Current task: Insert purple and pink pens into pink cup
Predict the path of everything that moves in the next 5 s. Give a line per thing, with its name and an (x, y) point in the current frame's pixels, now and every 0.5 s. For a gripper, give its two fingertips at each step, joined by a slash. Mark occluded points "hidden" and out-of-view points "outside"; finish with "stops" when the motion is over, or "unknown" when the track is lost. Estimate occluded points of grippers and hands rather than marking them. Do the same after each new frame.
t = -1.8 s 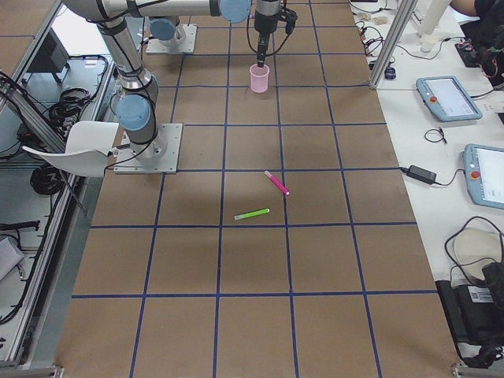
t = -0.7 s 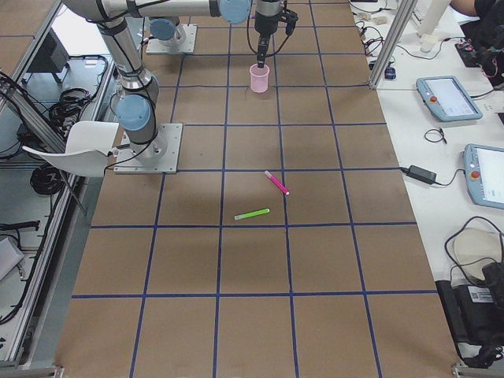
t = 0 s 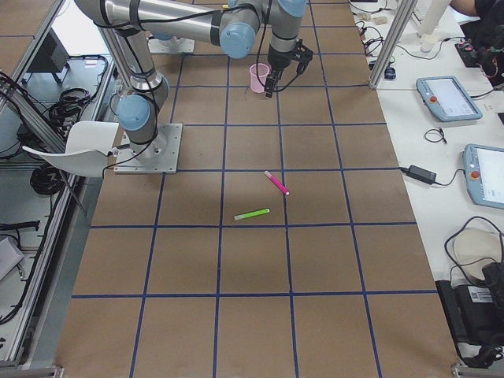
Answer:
pink pen: (276, 183) (276, 183) (276, 183) (276, 183) (276, 183) (277, 183) (278, 183) (282, 173) (290, 150) (294, 115) (294, 81)
robot's left gripper: outside outside outside outside outside outside/(266, 5) (261, 5)/(264, 12) (260, 8)/(262, 15) (259, 10)/(262, 17) (259, 13)/(261, 19) (259, 16)/(260, 19)
robot's right gripper: (277, 78)/(268, 94) (289, 110)/(277, 126) (299, 149)/(285, 165) (300, 172)/(286, 187) (295, 181)/(280, 195) (291, 182)/(277, 196) (286, 187)/(282, 191) (290, 185)/(287, 188) (301, 155)/(298, 158) (306, 111)/(304, 114) (302, 74)/(300, 77)

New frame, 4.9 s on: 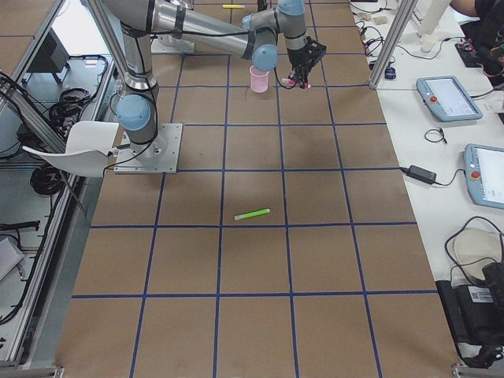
pink pen: (296, 83) (286, 74) (276, 65) (272, 63) (269, 64) (267, 64) (263, 71) stops
robot's left gripper: (259, 15)/(260, 19) (259, 17)/(260, 19) (262, 14)/(263, 15) (265, 8)/(266, 9) (265, 7)/(266, 9) (265, 7)/(266, 8) (270, 1)/(271, 3) outside/(278, 1) (286, 5)/(287, 7) (288, 10)/(289, 11) (284, 18)/(285, 20)
robot's right gripper: (304, 79)/(302, 82) (290, 62)/(288, 65) (283, 61)/(281, 63) (280, 65)/(279, 66) (277, 64)/(276, 66) (274, 61)/(272, 62) (277, 53)/(268, 60) (286, 49)/(277, 61) (281, 59)/(273, 72) (274, 66)/(271, 81) (271, 59)/(269, 76)

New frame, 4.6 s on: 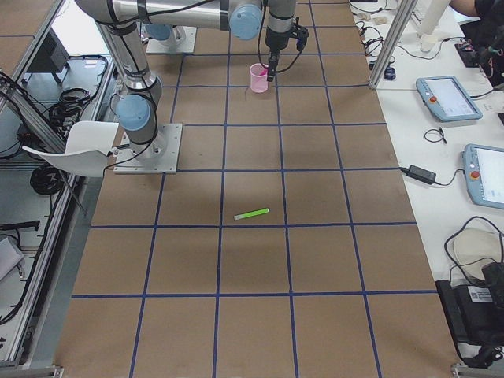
purple pen: hidden hidden hidden hidden hidden hidden hidden (272, 58) (269, 63) (265, 68) (262, 74)
robot's left gripper: (287, 10)/(288, 12) (283, 20)/(284, 22) (277, 29)/(277, 31) (274, 38)/(274, 40) (274, 45)/(275, 47) (276, 52)/(276, 54) (276, 55)/(276, 57) (275, 57)/(275, 59) (274, 55)/(275, 60) (273, 51)/(275, 60) (283, 38)/(286, 46)
robot's right gripper: (273, 65)/(270, 81) (271, 59)/(269, 75) (270, 60)/(269, 76) (270, 59)/(268, 76) (269, 58)/(268, 75) (270, 58)/(268, 75) (269, 56)/(267, 73) (267, 58)/(266, 75) (264, 65)/(262, 81) stops

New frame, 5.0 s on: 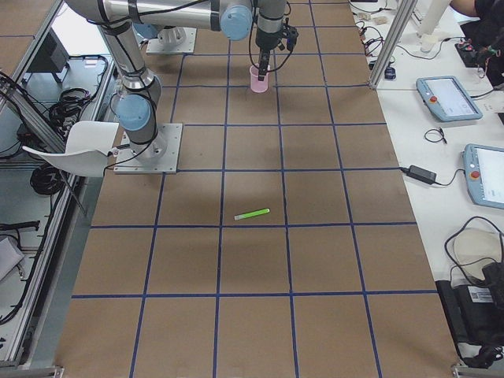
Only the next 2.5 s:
robot's left gripper: (284, 36)/(288, 44) (290, 6)/(295, 15) outside outside outside outside

